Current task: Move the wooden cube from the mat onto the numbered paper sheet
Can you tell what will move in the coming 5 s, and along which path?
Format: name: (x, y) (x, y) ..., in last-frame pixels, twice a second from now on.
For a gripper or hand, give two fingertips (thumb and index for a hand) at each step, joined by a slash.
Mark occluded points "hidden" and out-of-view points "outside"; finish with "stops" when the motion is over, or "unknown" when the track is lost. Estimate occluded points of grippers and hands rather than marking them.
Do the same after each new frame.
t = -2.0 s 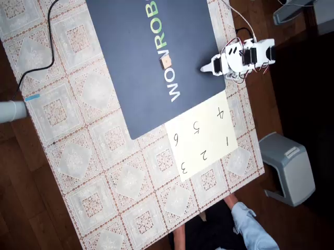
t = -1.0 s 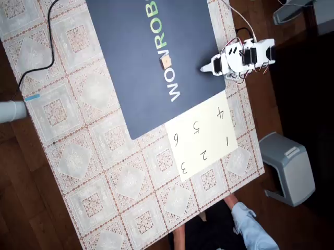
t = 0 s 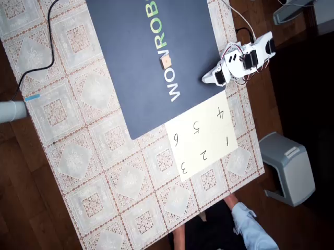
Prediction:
wooden cube with dots: (165, 62) (165, 62) (165, 62) (165, 62) (165, 62) (166, 61) (166, 59) (166, 59) (176, 90) (176, 97) (176, 97)
gripper: (202, 80)/(202, 80) (200, 70)/(197, 72) (188, 52)/(180, 51) (176, 52)/(166, 51) (170, 51)/(159, 51) (170, 66)/(164, 70) (172, 64)/(169, 66) (171, 55)/(162, 59) (173, 51)/(172, 51) (171, 62)/(161, 68) (180, 107)/(175, 117)

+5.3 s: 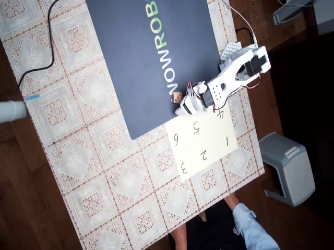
wooden cube with dots: (176, 97) (176, 97) (177, 98) (180, 98) (184, 103) (186, 127) (185, 150) (184, 159) (184, 162) stops
gripper: (182, 101)/(176, 111) (181, 90)/(172, 98) (182, 91)/(174, 99) (183, 92)/(179, 96) (183, 92)/(180, 96) (190, 117)/(187, 123) (186, 150)/(184, 155) (184, 160)/(183, 166) (184, 158)/(183, 164) (184, 157)/(181, 166) (193, 129)/(191, 135)

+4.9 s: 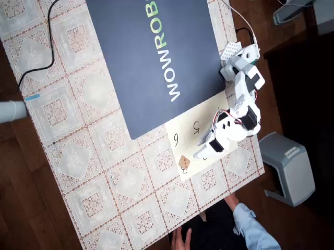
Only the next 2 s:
human hand on the left: (190, 229)/(180, 227) (197, 215)/(187, 208) (207, 217)/(198, 208) (218, 238)/(212, 229) (221, 238)/(214, 228)
gripper: (195, 148)/(193, 156) (190, 81)/(187, 84) (194, 80)/(191, 84) (198, 73)/(197, 74) (199, 69)/(199, 69)

